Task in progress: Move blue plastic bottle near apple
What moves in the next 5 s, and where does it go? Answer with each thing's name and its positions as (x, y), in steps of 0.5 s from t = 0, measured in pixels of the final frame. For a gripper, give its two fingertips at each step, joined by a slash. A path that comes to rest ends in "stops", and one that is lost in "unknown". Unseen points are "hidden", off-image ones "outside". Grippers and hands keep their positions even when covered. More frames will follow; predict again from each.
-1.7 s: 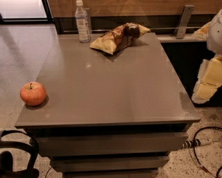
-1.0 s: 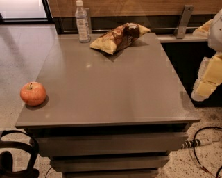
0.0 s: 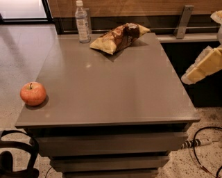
robot gripper with yellow fingers: (185, 81)/(212, 16) (176, 60)/(214, 12) (165, 47)/(206, 10) (154, 39)/(193, 8) (143, 30)/(180, 6) (127, 28)/(160, 7) (115, 25)/(147, 6) (106, 23)/(135, 6) (98, 22)/(125, 6) (92, 23)/(119, 8) (86, 24)/(113, 10)

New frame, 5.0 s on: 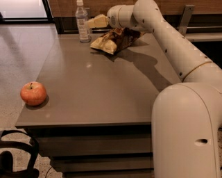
robot gripper with yellow fingers: (86, 24)/(113, 10) (82, 23)/(109, 9) (78, 22)/(105, 9) (75, 22)/(102, 9) (74, 22)/(100, 9) (70, 22)/(97, 9) (71, 20)/(91, 10) (74, 18)/(84, 12) (73, 18)/(82, 12) (73, 18)/(82, 12) (76, 15)/(85, 9)

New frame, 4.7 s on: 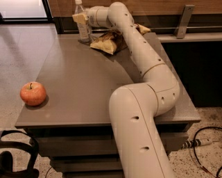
clear plastic bottle with white cap: (83, 22) (87, 18) (92, 15) (96, 11) (97, 11) (97, 15) (97, 24) (98, 32) (96, 34) (90, 41) (85, 50)
robot gripper with yellow fingers: (73, 18)/(82, 11) (77, 14)/(86, 7) (82, 10)/(90, 3) (85, 6)/(94, 0) (85, 5)/(95, 0) (84, 9)/(95, 2) (85, 20)/(97, 10) (85, 30)/(98, 17) (84, 33)/(97, 19) (78, 40)/(92, 26) (72, 48)/(87, 34)

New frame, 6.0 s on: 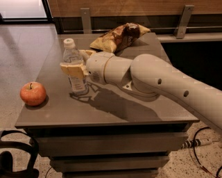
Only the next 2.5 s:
clear plastic bottle with white cap: (75, 68) (72, 71) (68, 73) (66, 75) stops
robot gripper with yellow fingers: (61, 67)/(77, 53) (57, 70)/(73, 55) (53, 73)/(69, 57) (51, 75)/(67, 58) stops

